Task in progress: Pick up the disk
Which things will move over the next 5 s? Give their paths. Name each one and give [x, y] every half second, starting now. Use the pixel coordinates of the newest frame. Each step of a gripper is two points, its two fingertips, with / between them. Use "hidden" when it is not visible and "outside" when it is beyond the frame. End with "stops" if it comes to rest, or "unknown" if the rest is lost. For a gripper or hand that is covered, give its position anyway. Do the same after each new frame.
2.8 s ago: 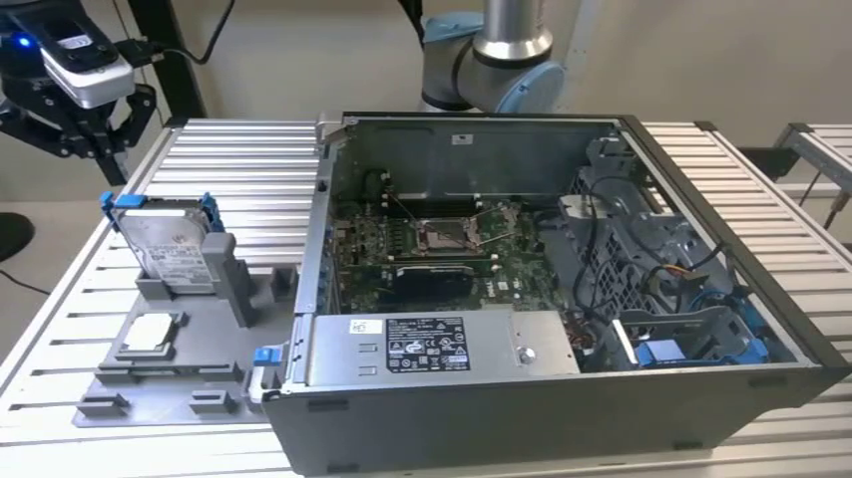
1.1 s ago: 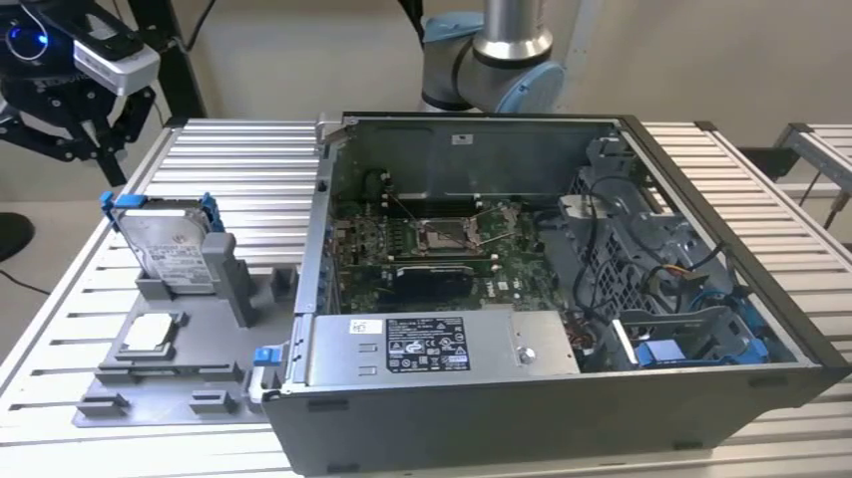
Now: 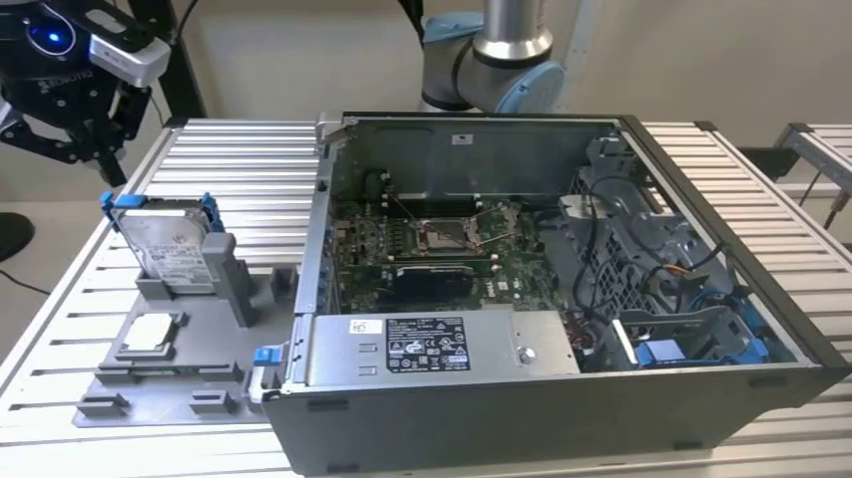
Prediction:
gripper: [118, 181]/[118, 181] [117, 181]/[117, 181] [116, 181]/[116, 181] [116, 182]/[116, 182] [115, 182]/[115, 182] [115, 182]/[115, 182] [115, 183]/[115, 183] [116, 183]/[116, 183] [117, 183]/[117, 183] [117, 183]/[117, 183] [129, 148]/[92, 201]

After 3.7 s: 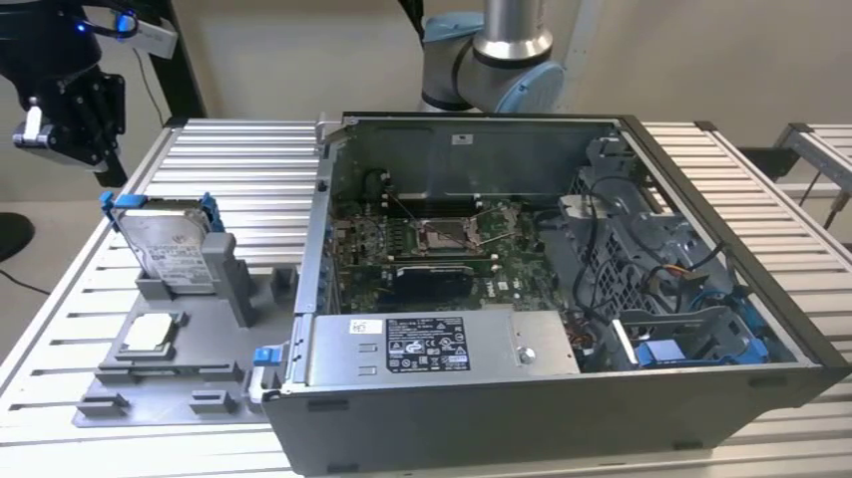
gripper: [117, 183]/[117, 183] [117, 183]/[117, 183] [117, 183]/[117, 183] [129, 148]/[92, 201] [129, 148]/[92, 201] [129, 148]/[92, 201] [132, 153]/[96, 206] [135, 160]/[101, 213] [138, 166]/[106, 220] [141, 173]/[111, 227] [145, 179]/[117, 233]

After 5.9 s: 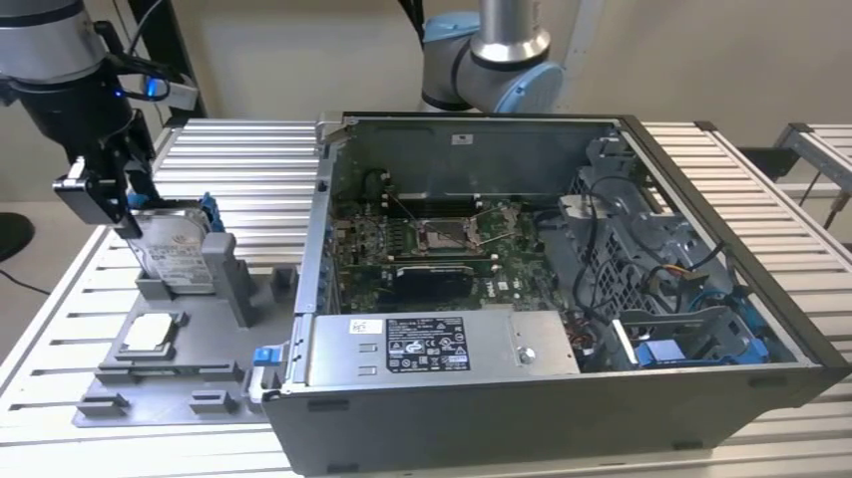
gripper: [151, 186]/[127, 239] [154, 191]/[131, 243] [156, 195]/[133, 247] [156, 198]/[134, 250] [157, 198]/[134, 250] [157, 198]/[134, 251] [158, 198]/[133, 251] [158, 198]/[133, 251] [151, 231]/[151, 231] stops

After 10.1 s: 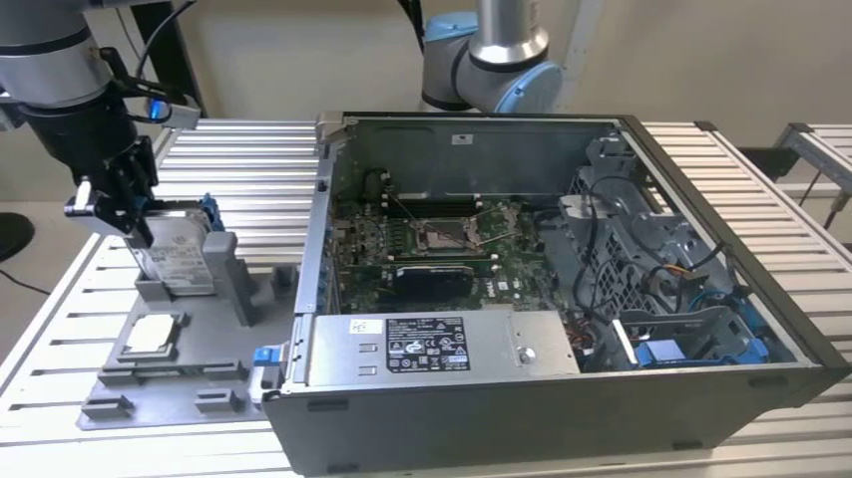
hard disk in blue caddy: [174, 244] [174, 242] [174, 240] [173, 238] [170, 231] [167, 222] [162, 211] [154, 193] [147, 175] [139, 158] [134, 147]
gripper: [150, 236]/[150, 236] [151, 238]/[151, 238] [151, 238]/[151, 238] [148, 233]/[148, 233] [143, 224]/[143, 224] [136, 211]/[136, 211] [127, 195]/[127, 195] [118, 178]/[118, 178] [108, 160]/[108, 160] [97, 140]/[97, 140] [85, 119]/[85, 119]

